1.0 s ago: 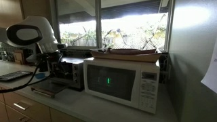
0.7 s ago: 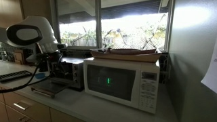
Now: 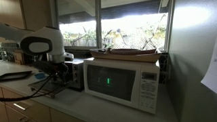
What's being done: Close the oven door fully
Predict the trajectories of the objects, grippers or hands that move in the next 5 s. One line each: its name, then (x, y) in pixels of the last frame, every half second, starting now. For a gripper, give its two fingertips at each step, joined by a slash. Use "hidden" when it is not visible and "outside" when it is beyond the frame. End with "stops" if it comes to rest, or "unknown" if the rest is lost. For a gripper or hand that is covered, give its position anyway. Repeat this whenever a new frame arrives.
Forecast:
toaster oven glass door: (49, 87) (49, 87) (49, 87) (49, 87) (49, 86) (49, 83) (51, 79) (54, 75) (58, 73) (60, 72) (60, 72)
gripper: (65, 86)/(56, 81) (61, 92)/(51, 85) (58, 91)/(50, 83) (58, 92)/(50, 84) (55, 95)/(48, 86) (53, 89)/(49, 79) (56, 80)/(54, 69) (60, 71)/(58, 60) (59, 68)/(58, 57) (62, 69)/(58, 59) (61, 65)/(53, 57)

